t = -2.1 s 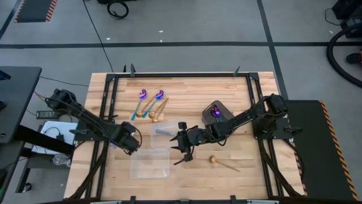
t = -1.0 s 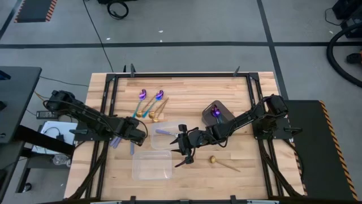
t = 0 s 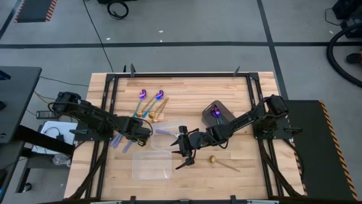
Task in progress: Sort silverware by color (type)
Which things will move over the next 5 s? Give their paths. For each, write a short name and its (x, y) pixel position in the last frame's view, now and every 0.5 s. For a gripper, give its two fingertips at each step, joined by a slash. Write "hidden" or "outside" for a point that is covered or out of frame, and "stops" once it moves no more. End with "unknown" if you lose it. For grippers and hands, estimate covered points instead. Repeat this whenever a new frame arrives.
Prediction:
silver spoon with lavender handle: (133, 140) (134, 137) (134, 135) hidden (151, 130) (159, 132) hidden hidden hidden (171, 134) (171, 134)
robot's left gripper: (134, 135)/(135, 136) (137, 132)/(137, 132) (139, 129)/(139, 129) (144, 123)/(144, 123) (158, 126)/(158, 126) (165, 128)/(165, 128) (169, 130)/(169, 130) (173, 136)/(173, 136) (172, 133)/(172, 135) (171, 130)/(170, 134) (157, 125)/(158, 129)
robot's right gripper: (172, 153)/(171, 146) (172, 152)/(171, 146) (173, 148)/(172, 142) (173, 146)/(173, 140) (178, 148)/(178, 142) (183, 148)/(184, 142) (188, 150)/(190, 144) (190, 151)/(192, 145) (190, 151)/(192, 145) (191, 149)/(193, 143) (183, 153)/(184, 147)

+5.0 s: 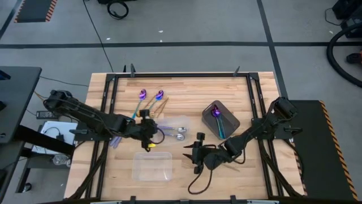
gold spoon: (146, 106) (146, 106) (146, 106) (146, 106) (146, 106) (146, 106) (146, 106) (147, 107) (147, 107) (148, 109) (150, 114)
robot's left gripper: (157, 125)/(158, 129) (148, 118)/(149, 122) (145, 107)/(148, 110) (144, 104)/(148, 108) (143, 102)/(147, 106) (144, 103)/(148, 107) (142, 107)/(146, 111) (144, 110)/(144, 110) (146, 106)/(146, 107) (150, 105)/(151, 106) (153, 115)/(153, 115)
robot's right gripper: (183, 153)/(184, 147) (177, 144)/(177, 138) (175, 142)/(175, 136) (176, 142)/(176, 136) (175, 141)/(176, 135) (176, 141)/(176, 135) (176, 142)/(176, 136) (176, 142)/(176, 136) (176, 143)/(176, 136) (177, 137)/(178, 131) (177, 138)/(178, 132)

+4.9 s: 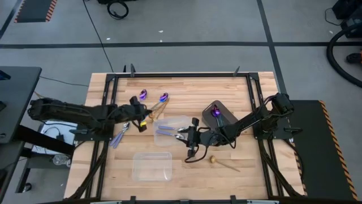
gold spoon: (149, 112) (154, 124) (151, 142) (151, 154) (152, 161) (154, 161) (155, 161) (153, 164) stops
robot's left gripper: (152, 111)/(152, 112) (151, 124)/(151, 125) (155, 141)/(155, 142) (147, 157)/(148, 158) (146, 166)/(146, 166) (150, 164)/(150, 165) (150, 165)/(150, 166) (146, 170)/(146, 171) (149, 168)/(149, 169) (150, 166)/(151, 167) (150, 166)/(152, 170)
robot's right gripper: (177, 138)/(178, 132) (178, 134)/(179, 129) (178, 135)/(179, 129) (177, 139)/(178, 133) (182, 154)/(181, 148) (187, 162)/(185, 157) (189, 163)/(187, 157) (191, 166)/(189, 160) stops

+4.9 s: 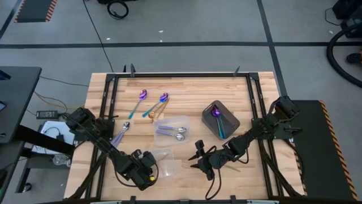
iridescent purple spoon: (138, 104) (138, 104) (138, 104) (138, 104) (138, 104) (138, 104) (138, 104) (139, 104) (142, 104) (146, 105) (156, 109)
robot's left gripper: (150, 167)/(152, 170) (151, 152)/(154, 156) (147, 130)/(150, 133) (136, 122)/(139, 125) (139, 115)/(141, 118) (139, 106)/(142, 109) (137, 101)/(140, 103) (136, 105)/(138, 107) (138, 108)/(138, 108) (145, 109)/(145, 109) (156, 106)/(156, 106)
robot's right gripper: (191, 166)/(189, 160) (192, 169)/(189, 164) (194, 170)/(192, 164) (197, 174)/(194, 168) (197, 174)/(195, 167) (199, 174)/(197, 168) (200, 175)/(198, 169) (200, 175)/(198, 169) (198, 172)/(196, 166) (195, 168)/(194, 162) (196, 163)/(195, 157)

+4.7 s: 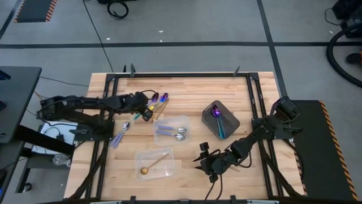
silver spoon with lavender handle: (171, 134) (171, 134) (171, 134) (171, 134) (171, 134) (171, 134) (171, 134) (173, 134) (176, 135) (178, 135) (179, 135)
iridescent purple spoon: (148, 105) (161, 111) (172, 116) (175, 120) (178, 125) (178, 127) (179, 128) (184, 127) (189, 124) (196, 119) (210, 114)
clear plastic container: (172, 131) (172, 131) (172, 131) (172, 131) (172, 131) (172, 131) (172, 131) (174, 131) (177, 131) (180, 131) (180, 131)
robot's left gripper: (147, 107)/(147, 107) (164, 108)/(164, 108) (173, 117)/(173, 117) (175, 122)/(175, 122) (178, 125)/(178, 126) (179, 125)/(179, 126) (177, 122)/(178, 128) (169, 126)/(170, 133) (168, 129)/(169, 136) stops
robot's right gripper: (195, 167)/(194, 161) (194, 158)/(194, 151) (180, 136)/(181, 130) (172, 131)/(174, 121) (171, 129)/(172, 122) (173, 128)/(173, 127) (175, 131)/(175, 129) (182, 132)/(182, 130) (190, 129)/(191, 127) (195, 125)/(196, 124) (213, 123)/(214, 122)

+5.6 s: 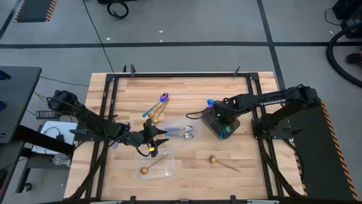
robot's right gripper: (222, 124)/(223, 123) (223, 130)/(224, 129) (226, 128)/(227, 128) (223, 127)/(226, 126) (217, 123)/(220, 122) (206, 126)/(208, 123) (209, 140)/(210, 136) (210, 154)/(211, 148) (215, 162)/(216, 157) (220, 166)/(222, 160) (222, 165)/(222, 164)

